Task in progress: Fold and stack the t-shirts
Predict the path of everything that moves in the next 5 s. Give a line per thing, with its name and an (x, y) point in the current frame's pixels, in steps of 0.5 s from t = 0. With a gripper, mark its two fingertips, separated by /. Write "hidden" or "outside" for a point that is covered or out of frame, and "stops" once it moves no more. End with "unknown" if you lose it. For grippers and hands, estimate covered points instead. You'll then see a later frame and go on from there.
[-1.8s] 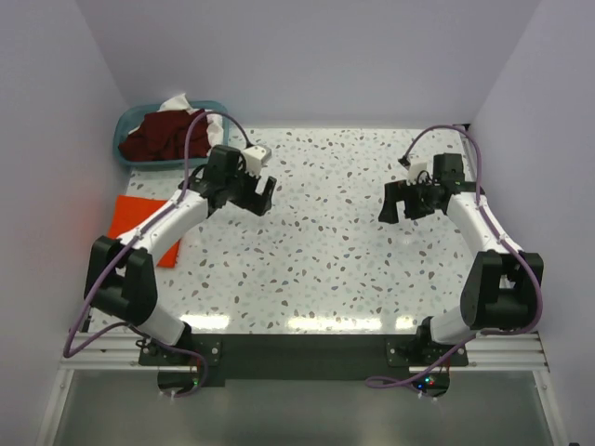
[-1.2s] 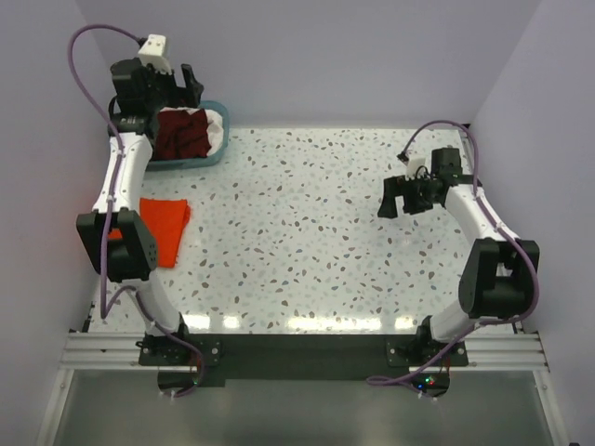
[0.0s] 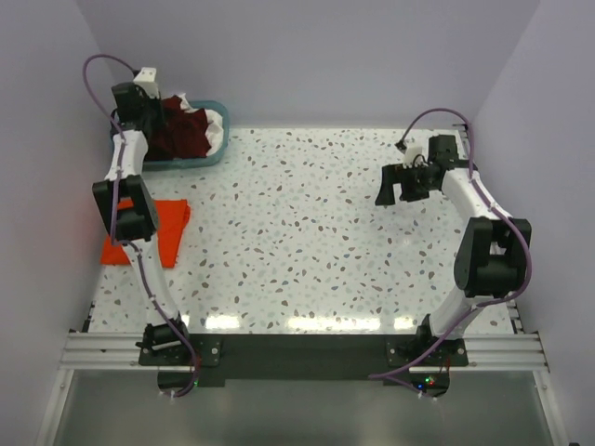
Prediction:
dark red t-shirt: (168, 131) (233, 109) (292, 134) (324, 218) (324, 218) (322, 215) (315, 206) (303, 203) (307, 207) (311, 210) (311, 210)
robot's left gripper: (162, 111)/(163, 111) (196, 2)/(197, 2) (234, 77)/(255, 82) (226, 172)/(248, 177) (233, 205)/(252, 211) (248, 208)/(250, 209) (229, 176)/(229, 176) (211, 160)/(211, 160) (223, 172)/(233, 179) (248, 226)/(253, 239) (250, 225)/(255, 238)
robot's right gripper: (376, 202)/(399, 198) (380, 195)/(404, 189) (383, 199)/(407, 191) (388, 230)/(410, 217) (362, 266)/(376, 249) (362, 280)/(367, 267) (397, 220)/(397, 220) (418, 215)/(418, 215) (401, 220)/(408, 209) (413, 227)/(418, 221) (393, 235)/(401, 227)

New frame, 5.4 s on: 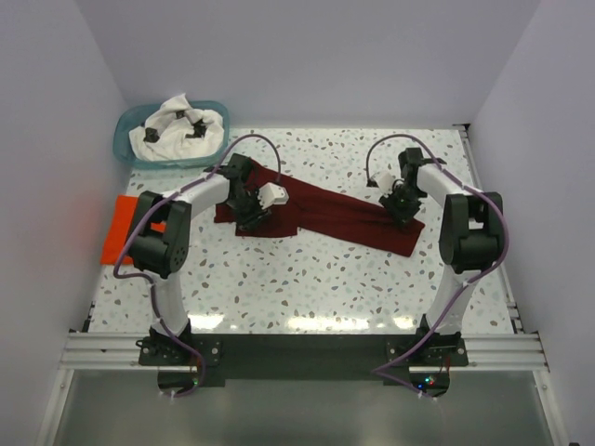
dark red t-shirt: (311, 210) (319, 201) (328, 166) (327, 136) (321, 128) (325, 134) (336, 154) (312, 109) (331, 115) (329, 132) (302, 134)
robot's left gripper: (250, 224)/(253, 231) (239, 205)/(239, 205) (214, 91)/(214, 91) (201, 59)/(201, 59) (171, 59)/(171, 59) (141, 77)/(141, 77) (183, 98)/(183, 98) (157, 56)/(157, 56) (136, 47)/(136, 47) (123, 40)/(123, 40) (65, 62)/(65, 62)
robot's right gripper: (399, 227)/(400, 225) (412, 200)/(412, 200) (433, 121)/(433, 121) (446, 87)/(447, 87) (460, 59)/(460, 59) (451, 41)/(451, 41) (437, 61)/(437, 61) (470, 39)/(470, 39) (502, 10)/(503, 10) (490, 17)/(491, 17) (544, 58)/(544, 58)

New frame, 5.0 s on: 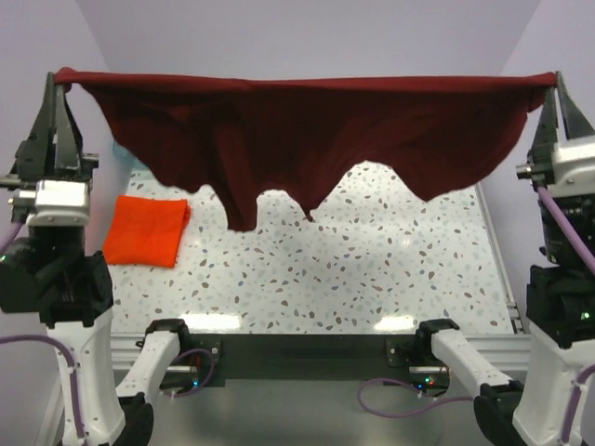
dark red t-shirt: (299, 135) (305, 202) (318, 244) (322, 230) (323, 228) (326, 235) (327, 242) stops
robot's left gripper: (50, 66)/(50, 66) (103, 58)/(103, 58) (235, 145)/(235, 145) (245, 136)/(245, 136) (243, 141)/(243, 141) (248, 171)/(248, 171) (251, 206)/(251, 206) (256, 207)/(256, 207) (265, 217)/(265, 217) (252, 212)/(263, 216) (249, 194)/(257, 196)
robot's right gripper: (555, 62)/(555, 62) (483, 65)/(483, 65) (404, 162)/(404, 162) (401, 146)/(401, 146) (404, 149)/(404, 149) (406, 162)/(406, 162) (411, 173)/(411, 173) (412, 179)/(412, 179) (414, 185)/(414, 184) (419, 196)/(420, 185) (412, 189)/(415, 181)

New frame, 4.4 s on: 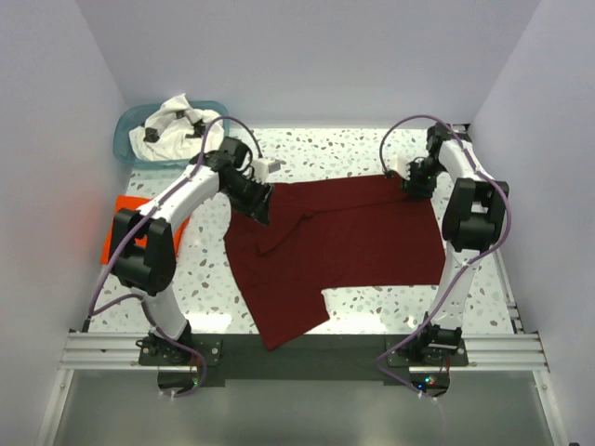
dark red t-shirt: (327, 245) (327, 245) (324, 243) (318, 237) stops
robot's left gripper: (258, 220)/(268, 224) (249, 191)/(258, 193) (243, 191)/(249, 193) (244, 170)/(254, 176) (277, 197)/(285, 206) (289, 208)/(296, 219) (292, 208)/(292, 208) (283, 189)/(283, 189) (282, 192)/(282, 192) stops
robot's right gripper: (416, 199)/(417, 188) (415, 182)/(419, 174) (405, 202)/(410, 194) (413, 191)/(421, 183) (413, 199)/(422, 190) (410, 192)/(415, 187) (411, 188)/(418, 180) (414, 195)/(420, 187) (409, 197)/(416, 187) (419, 188)/(432, 185) (405, 196)/(416, 195)

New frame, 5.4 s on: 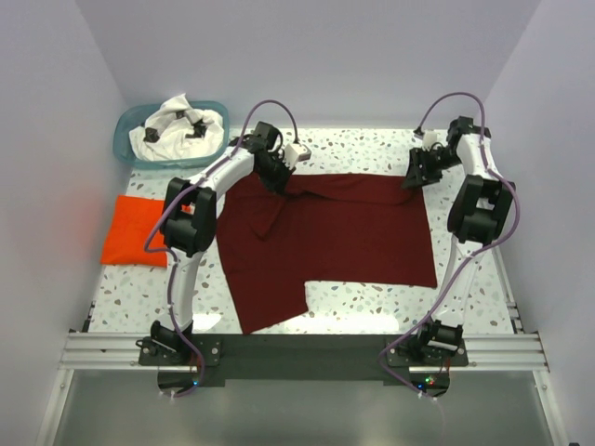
robot's left gripper: (283, 194)/(283, 194) (283, 194)/(283, 194) (283, 195)/(283, 195) (271, 204)/(276, 210) (267, 229)/(272, 240) (265, 223)/(265, 223) (259, 167)/(261, 170) (239, 159)/(247, 164) (237, 157)/(246, 160) (236, 163)/(246, 166) (236, 163)/(246, 166)
robot's right gripper: (402, 187)/(410, 187) (392, 186)/(398, 187) (412, 189)/(419, 189) (383, 194)/(388, 191) (345, 192)/(348, 189) (345, 192)/(349, 190) (352, 193)/(356, 190) (337, 188)/(341, 184) (263, 193)/(267, 185) (271, 197)/(273, 190) (275, 194)/(275, 194)

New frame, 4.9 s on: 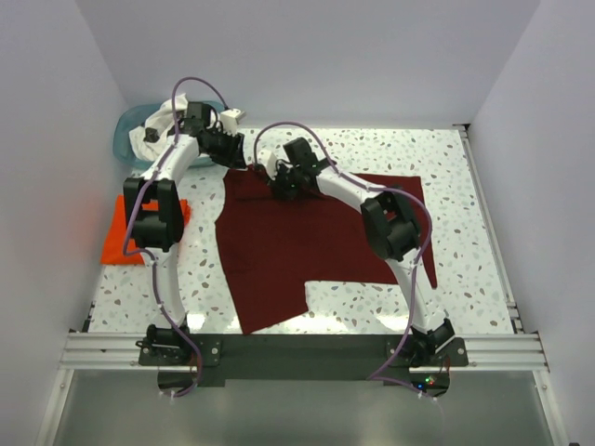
robot's left gripper: (236, 163)/(246, 166) (237, 160)/(246, 164) (249, 163)/(257, 168) (246, 158)/(253, 162) (247, 163)/(255, 167) (247, 167)/(251, 169) (248, 166)/(248, 166) (241, 177)/(241, 177) (238, 215)/(238, 215) (241, 229)/(241, 229) (246, 232)/(246, 232)
robot's right gripper: (273, 194)/(273, 194) (277, 188)/(277, 188) (280, 183)/(280, 183) (283, 191)/(283, 191) (283, 191)/(283, 191) (282, 189)/(282, 189) (281, 186)/(281, 186) (284, 185)/(284, 185) (292, 210)/(292, 210) (295, 219)/(295, 219) (301, 223)/(301, 223)

